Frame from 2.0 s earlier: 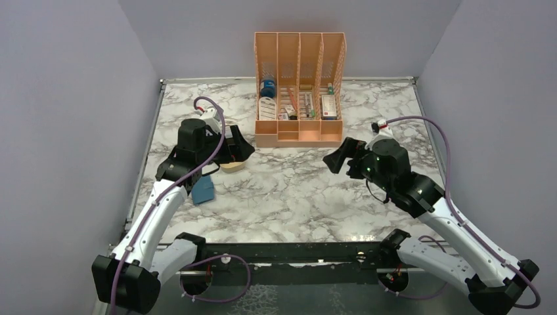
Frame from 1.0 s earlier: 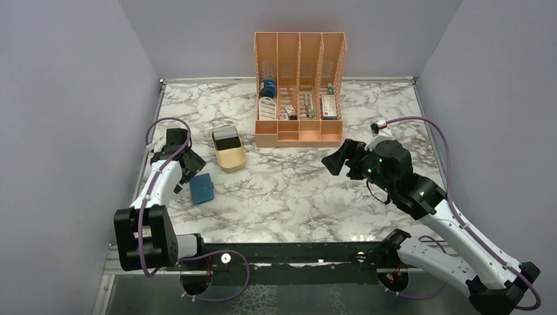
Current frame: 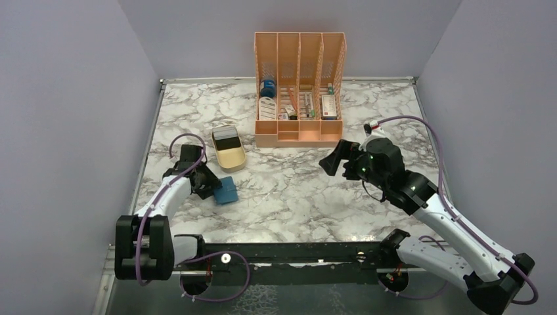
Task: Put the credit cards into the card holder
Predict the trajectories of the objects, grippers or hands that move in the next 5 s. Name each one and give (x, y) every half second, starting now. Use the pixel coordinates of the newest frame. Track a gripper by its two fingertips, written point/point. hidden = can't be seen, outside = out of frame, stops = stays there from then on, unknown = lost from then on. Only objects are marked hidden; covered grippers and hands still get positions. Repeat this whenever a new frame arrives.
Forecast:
blue card holder: (225, 191) (237, 187) (248, 181) (255, 179) (260, 181) (263, 185) (265, 199) (279, 212) (282, 210) stops
robot's left gripper: (214, 192)/(220, 186) (231, 187)/(231, 187) (242, 173)/(242, 173) (249, 173)/(249, 173) (253, 175)/(253, 175) (247, 173)/(255, 164) (240, 161)/(251, 157) (247, 166)/(257, 163) (250, 174)/(259, 171) (244, 168)/(254, 165) (235, 166)/(245, 163)
robot's right gripper: (321, 161)/(344, 164) (314, 170)/(334, 170) (280, 195)/(294, 182) (267, 205)/(272, 179) (260, 196)/(262, 180) (264, 191)/(265, 188) (266, 199)/(267, 197) (280, 203)/(283, 200) (281, 198)/(290, 192) (287, 193)/(299, 192) (286, 203)/(298, 203)

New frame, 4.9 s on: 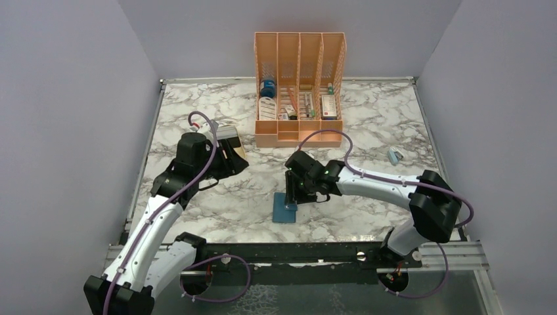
robot's left gripper: (237, 166)/(248, 163) (231, 167)/(242, 164) (228, 166)/(240, 163) (238, 178)/(247, 175) (253, 198)/(258, 195) (266, 202)/(275, 196) (273, 206)/(280, 201) (274, 205)/(275, 205) (266, 196)/(276, 191) (266, 189)/(277, 185) (267, 195)/(274, 193)
robot's right gripper: (287, 202)/(298, 201) (284, 208)/(294, 207) (287, 206)/(292, 205) (287, 204)/(290, 203) (290, 206)/(292, 205) (286, 206)/(288, 205) (287, 205)/(288, 205) (291, 206)/(292, 205) (296, 199)/(297, 199) (294, 193)/(295, 192) (318, 201)/(319, 201)

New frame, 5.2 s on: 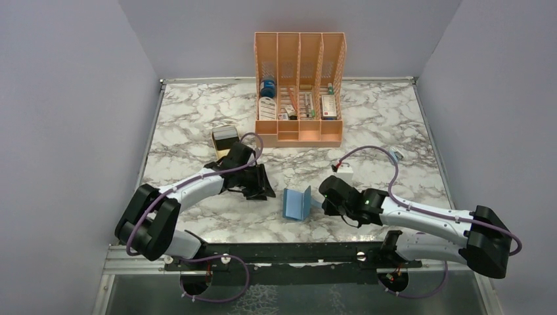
robot's left gripper: (268, 198)/(275, 195) (279, 201)/(287, 197) (286, 201)/(288, 201) (284, 195)/(284, 195) (276, 196)/(277, 196) stops
robot's right gripper: (324, 205)/(325, 205) (326, 205)/(327, 205) (328, 208)/(329, 208) (310, 198)/(318, 198) (293, 196)/(300, 195) (292, 207)/(297, 207) (288, 208)/(294, 207) (280, 206)/(290, 206) stops

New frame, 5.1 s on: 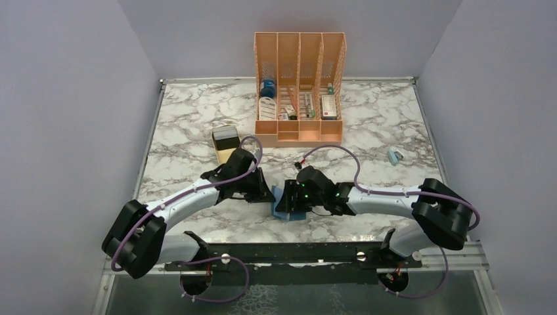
robot's left gripper: (275, 200)/(275, 200) (274, 199)/(274, 199) (274, 199)/(274, 199) (273, 200)/(273, 199) (260, 189)/(271, 185) (237, 164)/(249, 161) (216, 136)/(231, 136) (214, 124)/(231, 130) (218, 120)/(228, 132) (222, 124)/(229, 135) (225, 130)/(231, 141)
robot's right gripper: (277, 209)/(287, 208) (281, 207)/(292, 207) (287, 198)/(304, 198) (282, 199)/(295, 199) stops

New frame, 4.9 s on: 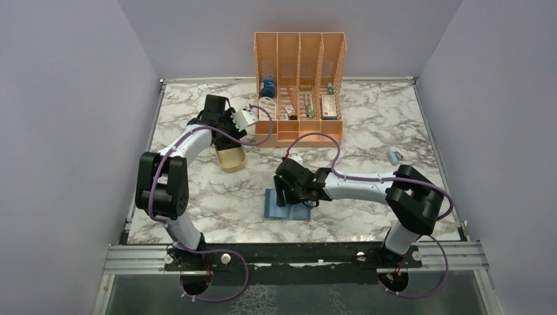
black credit card: (228, 144) (229, 144) (229, 142) (228, 140) (227, 138) (226, 138) (240, 148) (270, 170) (279, 195) (280, 204) (283, 203)
robot's left gripper: (224, 127)/(230, 139) (226, 132)/(230, 142) (227, 131)/(230, 137) (228, 134)/(228, 134) (230, 135)/(230, 135) (229, 128)/(229, 128) (241, 122)/(241, 122) (269, 163)/(269, 163) (279, 185)/(279, 185) (277, 200)/(277, 200) (281, 199)/(281, 199)
robot's right gripper: (278, 202)/(294, 199) (278, 202)/(294, 199) (279, 203)/(295, 199) (280, 203)/(296, 200) (281, 205)/(296, 202) (280, 207)/(296, 204) (281, 202)/(291, 200) (290, 201)/(296, 200) (297, 203)/(301, 202) (301, 208)/(305, 207) (301, 208)/(304, 208)

